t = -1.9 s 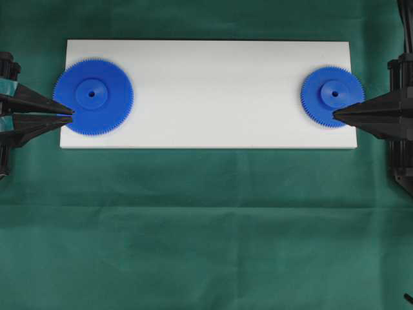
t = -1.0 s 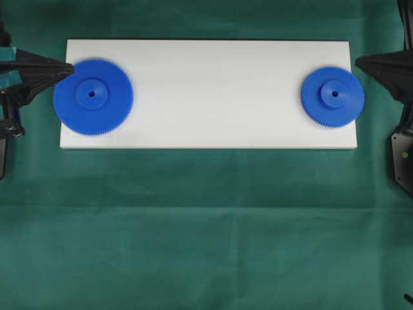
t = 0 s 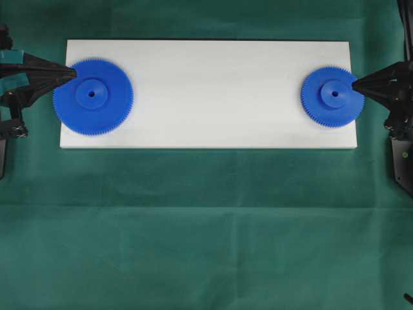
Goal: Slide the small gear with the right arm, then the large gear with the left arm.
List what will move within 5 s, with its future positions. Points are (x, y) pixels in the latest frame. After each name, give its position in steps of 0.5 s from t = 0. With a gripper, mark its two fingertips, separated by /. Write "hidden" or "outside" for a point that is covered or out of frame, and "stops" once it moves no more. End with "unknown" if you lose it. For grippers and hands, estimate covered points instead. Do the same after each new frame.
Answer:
small blue gear: (332, 97) (332, 97) (332, 97) (332, 97) (332, 97) (325, 96) (309, 94) (259, 91) (194, 93) (162, 101) (158, 103)
robot's left gripper: (70, 68)/(70, 68) (71, 70)/(71, 70) (71, 71)/(71, 71) (70, 72)/(70, 72) (70, 73)/(70, 73) (70, 73)/(70, 73) (70, 73)/(70, 73) (70, 75)/(70, 75) (69, 78)/(69, 78) stops
robot's right gripper: (353, 96)/(362, 78) (343, 102)/(353, 86) (340, 100)/(351, 85) (335, 100)/(347, 86) (333, 101)/(345, 87) (332, 103)/(344, 89) (321, 100)/(333, 87) (264, 103)/(275, 88) (195, 104)/(205, 88) (160, 112)/(167, 94) (159, 113)/(166, 95)

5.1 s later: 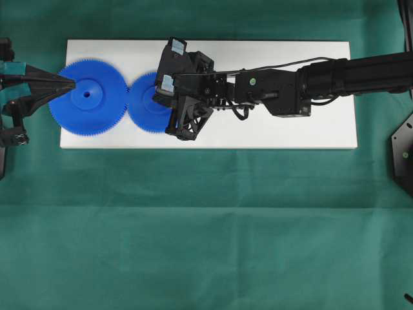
small blue gear: (158, 103) (162, 103) (216, 95) (274, 95) (311, 97) (319, 96) (333, 96) (338, 98) stops
robot's right gripper: (159, 112)/(166, 94) (162, 113)/(170, 95) (218, 105)/(229, 90) (283, 105)/(295, 94) (318, 106)/(331, 96) (325, 104)/(339, 96) (334, 102)/(349, 92) (340, 80)/(352, 68) (349, 79)/(359, 66) (343, 86)/(351, 70) (343, 88)/(350, 71)

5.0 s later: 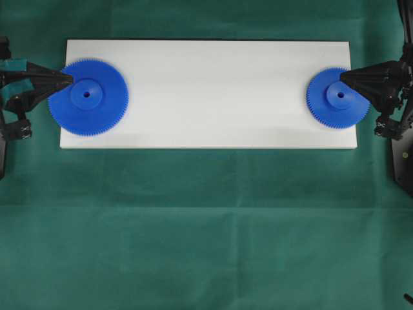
small blue gear: (338, 98) (338, 98) (338, 98) (338, 98) (338, 98) (338, 98) (338, 98) (344, 98) (349, 99) stops
large blue gear: (88, 98) (88, 98) (88, 98) (91, 96) (96, 93) (104, 94) (166, 91) (219, 94) (271, 97) (281, 98) (281, 98)
robot's left gripper: (69, 74)/(69, 74) (88, 83)/(88, 83) (96, 87)/(96, 87) (92, 84)/(92, 84) (94, 86)/(94, 86) (101, 90)/(101, 90) (164, 91)/(164, 91) (245, 95)/(245, 95) (286, 99)/(286, 99) stops
robot's right gripper: (343, 88)/(350, 71) (343, 89)/(350, 72) (343, 92)/(350, 75) (343, 92)/(350, 75) (343, 92)/(350, 76) (343, 93)/(350, 77) stops

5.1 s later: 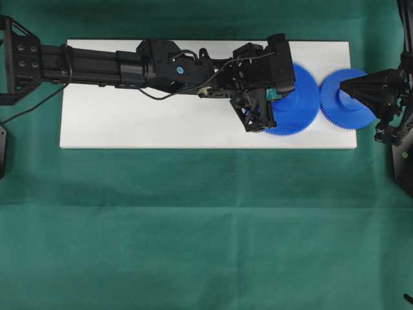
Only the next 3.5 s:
large blue gear: (281, 98) (230, 97) (178, 97) (127, 97) (103, 102) stops
robot's left gripper: (286, 100)/(286, 100) (242, 106)/(242, 106) (167, 91)/(167, 91) (120, 96)/(120, 96) (98, 100)/(98, 100) (105, 94)/(105, 94) (112, 82)/(112, 82) (117, 82)/(117, 82)

